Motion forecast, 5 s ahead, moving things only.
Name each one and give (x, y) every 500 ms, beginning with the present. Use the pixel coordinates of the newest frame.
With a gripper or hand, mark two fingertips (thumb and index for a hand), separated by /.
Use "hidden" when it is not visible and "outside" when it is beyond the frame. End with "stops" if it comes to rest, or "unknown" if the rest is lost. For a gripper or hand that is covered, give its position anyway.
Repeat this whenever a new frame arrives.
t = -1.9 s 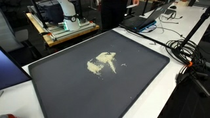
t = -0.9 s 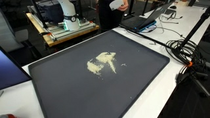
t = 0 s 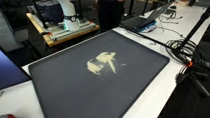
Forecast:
white plastic scraper: hidden hidden hidden hidden hidden (113, 0) (116, 3) (118, 20) (119, 30) (121, 36) (126, 36)
human hand on the right: (118, 0)/(117, 1) (118, 0)/(117, 1) (116, 1)/(113, 3) (120, 3)/(118, 6) (124, 6)/(122, 9) (127, 8)/(126, 12) outside outside outside outside outside
human hand on the left: outside outside outside outside outside (98, 1)/(97, 4) (92, 2)/(91, 5) (92, 1)/(90, 4) outside outside outside
gripper: outside outside outside outside outside outside (113, 4)/(113, 4) (114, 23)/(114, 23) (115, 38)/(115, 38) (117, 42)/(117, 42) (123, 38)/(124, 38)

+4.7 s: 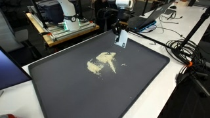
white plastic scraper: (121, 38) (129, 35) (132, 34) (128, 37) (126, 36) (125, 34) (123, 32) (120, 32) (120, 33) (117, 37) (113, 43)
gripper: (118, 42)/(119, 42) (126, 36)/(126, 37) (128, 37)/(128, 37) (122, 39)/(122, 39) (121, 37)/(121, 37) (120, 35)/(121, 35) (118, 32)/(118, 32) (114, 34)/(114, 34) (114, 33)/(115, 33) (110, 38)/(110, 38) (108, 46)/(108, 46)

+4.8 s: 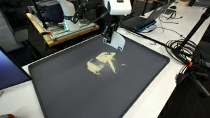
white plastic scraper: (115, 41) (111, 45) (108, 49) (104, 53) (100, 54) (98, 52) (96, 50) (95, 49) (96, 45) (100, 40) (103, 35)
gripper: (108, 43)/(109, 42) (107, 50)/(107, 49) (103, 54)/(103, 53) (100, 55)/(100, 54) (97, 54)/(97, 54) (97, 52)/(97, 52) (97, 49)/(98, 49) (96, 48)/(96, 47) (98, 45)/(99, 45) (98, 42)/(99, 41) (100, 36)/(101, 36)

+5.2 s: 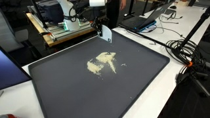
white plastic scraper: (105, 34) (107, 34) (106, 38) (105, 43) (106, 47) (106, 50) (107, 51) (107, 51) (108, 50) (108, 48) (108, 46)
gripper: (101, 36)/(102, 36) (103, 37)/(103, 37) (103, 41)/(103, 41) (100, 47)/(100, 47) (103, 51)/(103, 50) (103, 53)/(103, 53) (103, 54)/(103, 54) (104, 53)/(104, 53) (105, 52)/(105, 52) (105, 51)/(105, 51) (104, 49)/(104, 49)

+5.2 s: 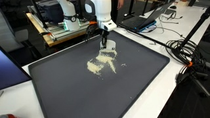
white plastic scraper: (108, 45) (109, 38) (114, 30) (118, 26) (124, 26) (122, 29) (120, 33) (121, 30) (122, 27) (124, 23) (123, 20)
human hand on the right: (118, 6)/(117, 10) (119, 6)/(118, 10) (121, 6)/(120, 9) (123, 5)/(122, 9) outside outside outside outside outside outside (124, 3)/(123, 7)
gripper: (105, 48)/(105, 48) (106, 42)/(106, 42) (111, 34)/(111, 34) (115, 29)/(115, 29) (120, 29)/(120, 29) (121, 33)/(121, 33) (117, 35)/(117, 35) (116, 35)/(116, 35) (117, 31)/(117, 31) (120, 26)/(120, 26) (118, 23)/(119, 23)

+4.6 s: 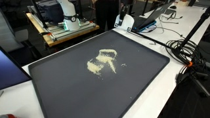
white plastic scraper: (124, 23) (122, 19) (119, 17) (113, 18) (107, 21) (102, 25) (99, 27) (96, 29) (95, 32) (95, 33) (92, 36)
gripper: (120, 25)/(120, 25) (118, 23)/(118, 23) (114, 21)/(114, 21) (108, 22)/(109, 22) (103, 26)/(103, 26) (98, 30)/(98, 29) (93, 31)/(94, 31) (92, 33)/(92, 33) (92, 35)/(92, 35) (92, 36)/(92, 36) (91, 38)/(91, 38)

